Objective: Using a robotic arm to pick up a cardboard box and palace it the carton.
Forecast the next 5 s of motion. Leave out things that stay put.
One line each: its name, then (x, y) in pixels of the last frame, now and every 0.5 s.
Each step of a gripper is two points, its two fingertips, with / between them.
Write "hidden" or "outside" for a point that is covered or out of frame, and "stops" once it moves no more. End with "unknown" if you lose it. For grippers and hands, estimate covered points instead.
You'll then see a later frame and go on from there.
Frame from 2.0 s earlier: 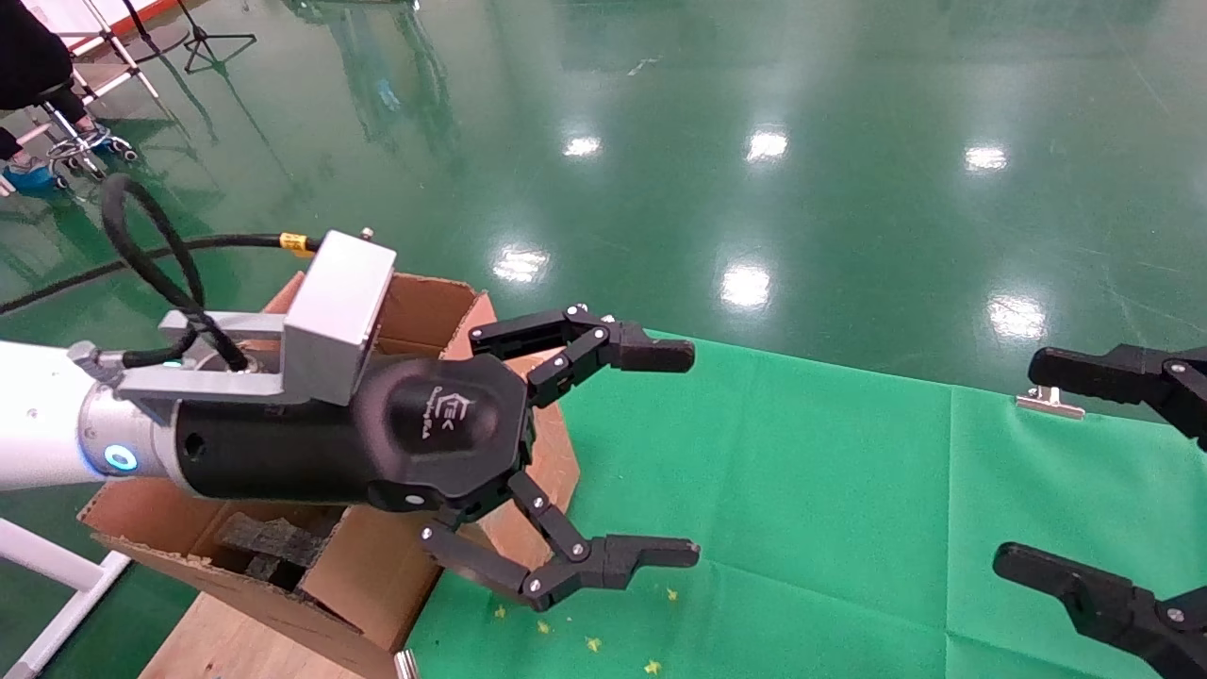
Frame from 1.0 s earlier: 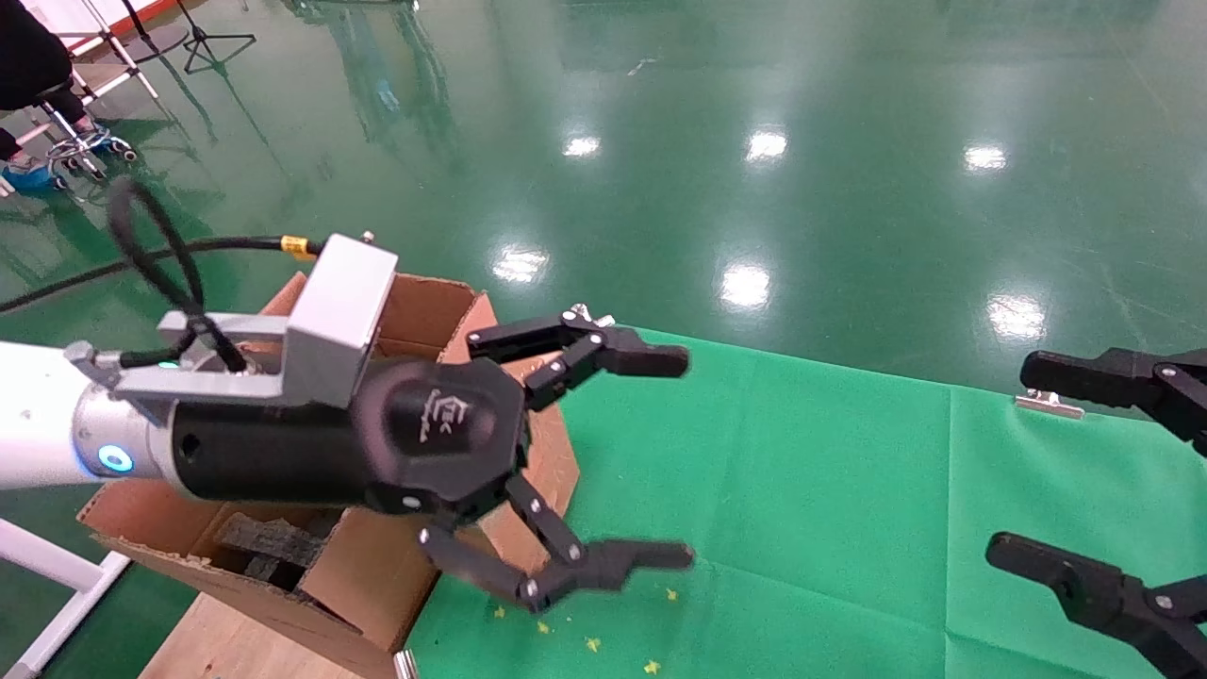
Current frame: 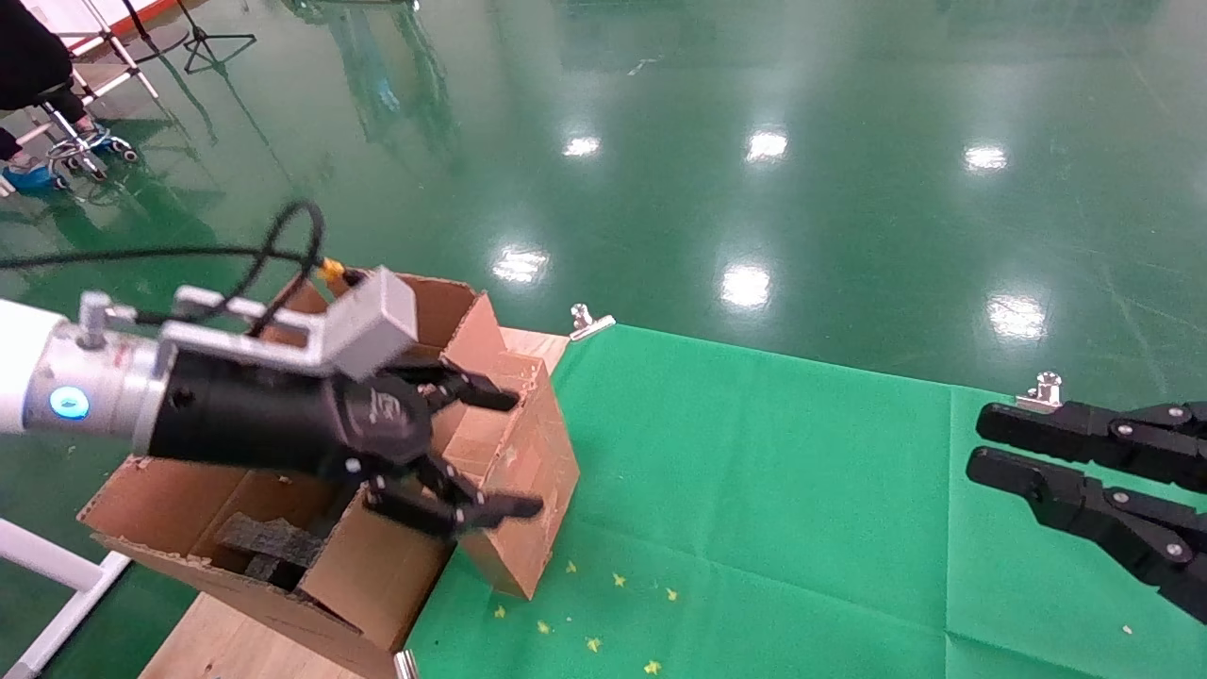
small cardboard box: (505, 471) (505, 471) (505, 471) (505, 471) (505, 471) (506, 468) (510, 448) (452, 395) (300, 295) (237, 325) (240, 384)
robot's left gripper: (522, 513)/(511, 422) (499, 457)/(468, 397) (508, 471)/(470, 421) (527, 483)/(489, 434) (528, 485)/(492, 437) (527, 480)/(499, 444) (522, 463)/(510, 448) (480, 282)/(472, 275) (278, 183)/(269, 177) (236, 315)/(228, 310) (218, 363)/(210, 358)

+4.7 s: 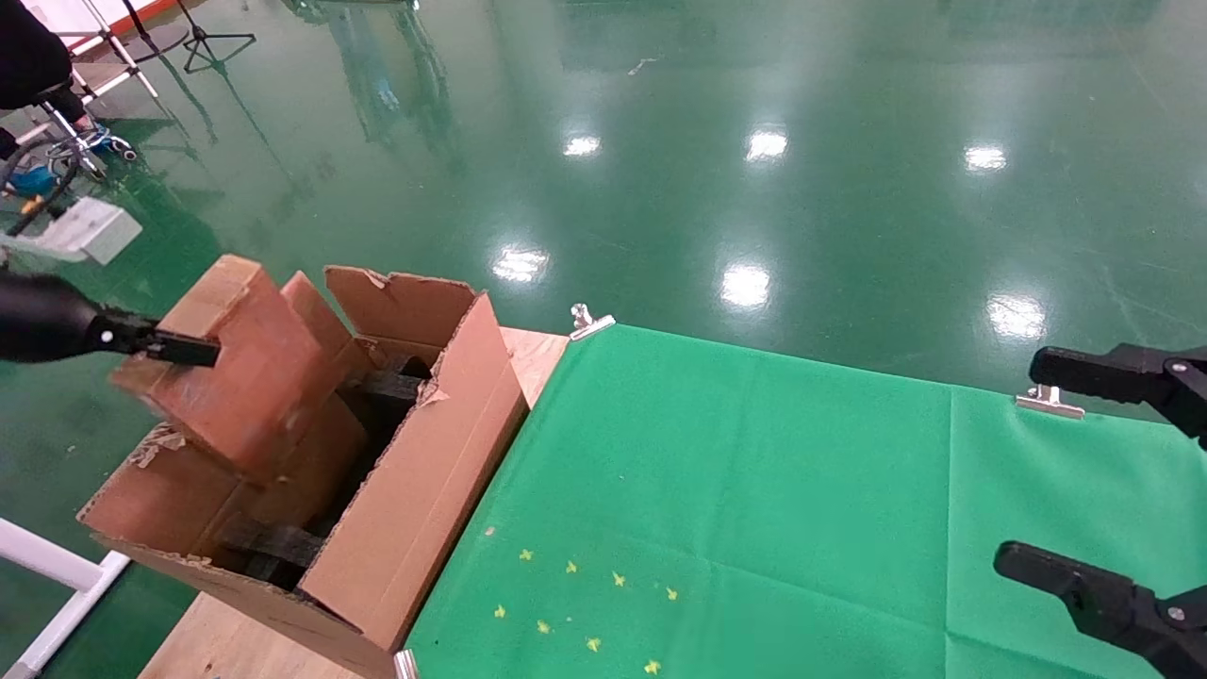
small cardboard box: (236, 372) (243, 393) (250, 414) (263, 432) (279, 449) (292, 464) (299, 471) (301, 467) (324, 489) (339, 505) (339, 505)
robot's left gripper: (230, 343)/(222, 338) (214, 367)/(206, 363) (227, 388)/(220, 385) (254, 415)/(248, 412) (282, 437)/(277, 434) (298, 454)/(293, 451) (304, 457)/(299, 455) (303, 453)/(288, 446) (308, 451)/(273, 437) (345, 379)/(296, 374) (376, 247)/(347, 269)

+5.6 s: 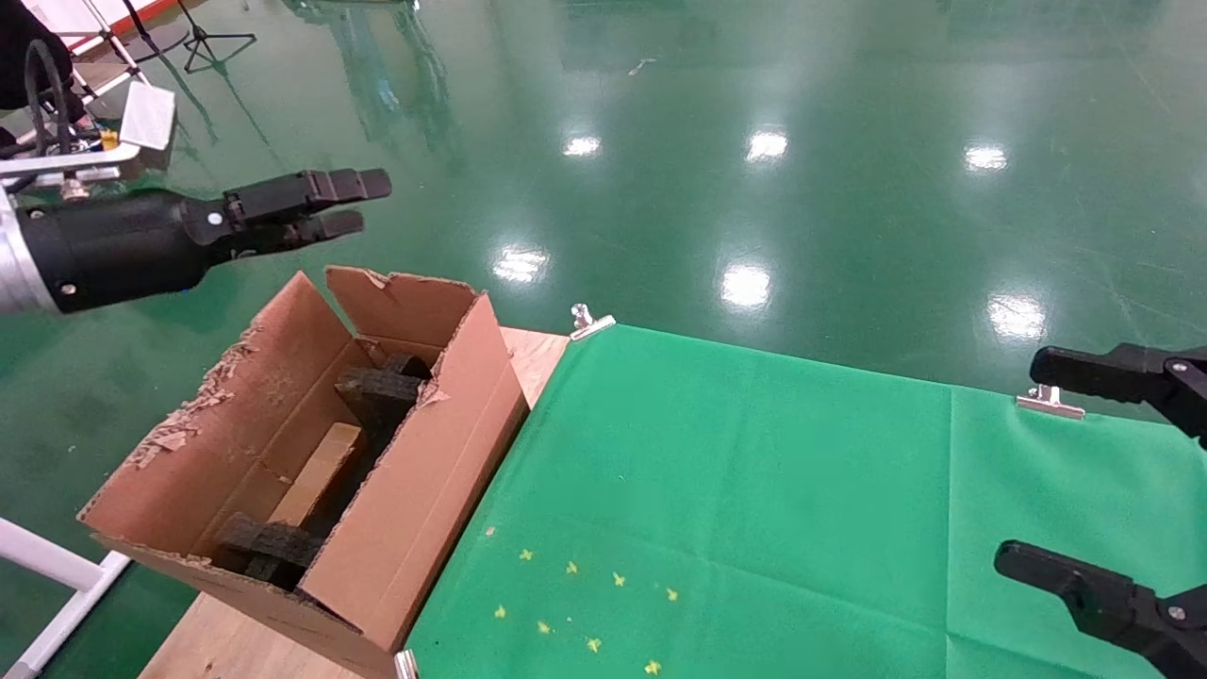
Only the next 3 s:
robot's left gripper: (389, 214)/(363, 231) (452, 221)/(421, 204) (543, 286)/(518, 226) (643, 452)/(635, 326) (700, 647)/(711, 450) (694, 619)/(702, 432) (691, 607)/(698, 425)

